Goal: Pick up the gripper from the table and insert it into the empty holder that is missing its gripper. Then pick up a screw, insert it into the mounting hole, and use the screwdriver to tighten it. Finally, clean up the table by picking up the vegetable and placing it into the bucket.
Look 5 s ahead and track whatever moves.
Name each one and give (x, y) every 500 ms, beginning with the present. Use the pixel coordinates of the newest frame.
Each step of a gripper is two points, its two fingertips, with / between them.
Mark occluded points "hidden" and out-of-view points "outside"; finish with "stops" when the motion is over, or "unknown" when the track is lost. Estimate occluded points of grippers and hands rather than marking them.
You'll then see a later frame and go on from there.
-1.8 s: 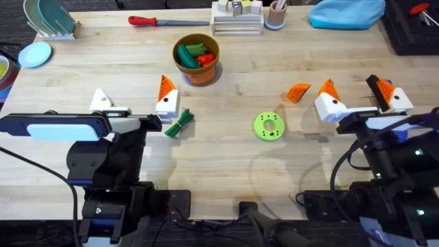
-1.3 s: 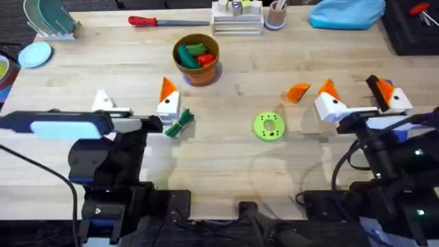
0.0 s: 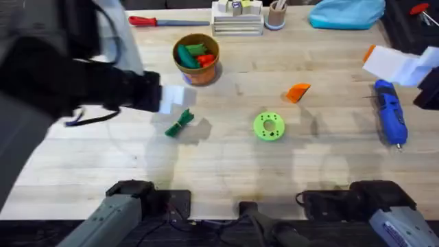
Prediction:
left gripper: (166, 85)/(189, 98) (184, 97)/(203, 117) (193, 30)/(255, 40) (177, 15)/(251, 40) (169, 22)/(247, 55) (176, 60)/(241, 92) (182, 91)/(237, 121) stops
right gripper: (366, 55)/(373, 49) (364, 58)/(371, 52) (353, 86)/(357, 82) (349, 107)/(352, 102) (346, 119)/(348, 114) (346, 119)/(348, 114) (346, 119)/(348, 114) (346, 108)/(349, 104) (340, 98)/(344, 93) (307, 99)/(311, 91) (289, 99)/(297, 89)

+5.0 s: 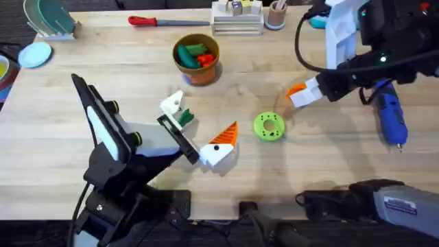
orange gripper finger: (298, 93) (298, 93) (296, 94) (299, 90) (270, 78) (233, 83) (215, 92) (204, 99) (199, 103) (197, 105) (193, 106)
left gripper: (182, 91)/(237, 121) (182, 91)/(237, 121) (182, 91)/(237, 121) (182, 91)/(237, 121) (182, 91)/(237, 121) (183, 91)/(238, 122) (187, 93)/(240, 127) (190, 95)/(242, 131) stops
right gripper: (289, 99)/(297, 89) (289, 100)/(298, 87) (291, 98)/(297, 91) (295, 93)/(299, 89) (269, 77)/(272, 80) (237, 77)/(240, 85) (220, 84)/(224, 93) (208, 91)/(213, 100) (203, 94)/(208, 103) (199, 95)/(204, 104) (192, 97)/(198, 106)

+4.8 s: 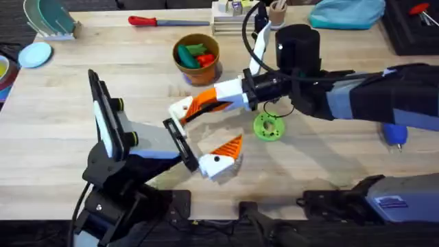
left gripper: (192, 97)/(242, 134) (188, 95)/(239, 128) (184, 93)/(237, 123) (197, 97)/(239, 126) (215, 102)/(242, 131) stops
right gripper: (194, 97)/(200, 106) (189, 96)/(195, 106) (184, 96)/(190, 106) (183, 98)/(191, 109) (183, 102)/(194, 113) (202, 62)/(217, 76) (245, 70)/(266, 78) (252, 93)/(269, 96) (259, 117)/(271, 114) (264, 135)/(273, 128) (266, 135)/(273, 130)

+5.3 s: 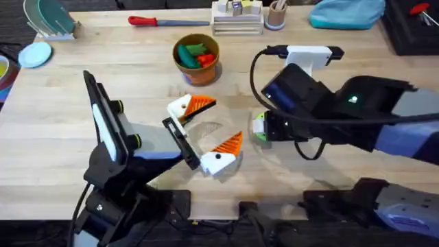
right gripper: (268, 134)/(274, 131) (269, 134)/(274, 131) (270, 134)/(274, 132) (268, 120)/(271, 117) (264, 102)/(268, 99) (256, 89)/(260, 86) (227, 93)/(231, 91) (198, 98)/(202, 96) (186, 101)/(190, 99) (185, 103)/(189, 101) (184, 105)/(187, 103)

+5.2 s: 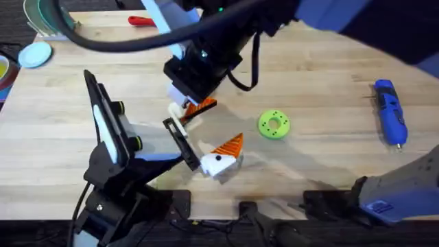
orange gripper finger: (197, 108) (197, 108) (196, 108) (197, 108) (197, 108) (201, 112) (205, 117) (209, 121) stops
small black screw: (185, 106) (185, 106) (185, 106) hidden (185, 106) (188, 112) (192, 118) (195, 123) stops
left gripper: (217, 102)/(243, 132) (217, 102)/(242, 132) (217, 101)/(242, 132) (217, 102)/(243, 133) (217, 102)/(243, 133) (221, 107)/(238, 128) (225, 111)/(234, 122) (228, 115)/(230, 117) stops
right gripper: (183, 106)/(187, 104) (178, 109)/(191, 102) (173, 113)/(195, 99) (205, 101)/(232, 79) (271, 84)/(290, 56) (279, 92)/(299, 67) (286, 101)/(308, 78) (294, 110)/(316, 89) (331, 73)/(336, 72) (380, 78)/(394, 78) (385, 90)/(411, 89)

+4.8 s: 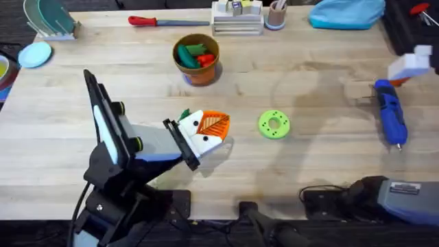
right gripper: (392, 83)/(414, 82) (375, 99)/(408, 101) (365, 102)/(401, 103) (363, 104)/(400, 104) (363, 104)/(400, 104) (363, 103)/(400, 103) (364, 101)/(400, 103) (368, 101)/(400, 102) (372, 101)/(400, 101) stops

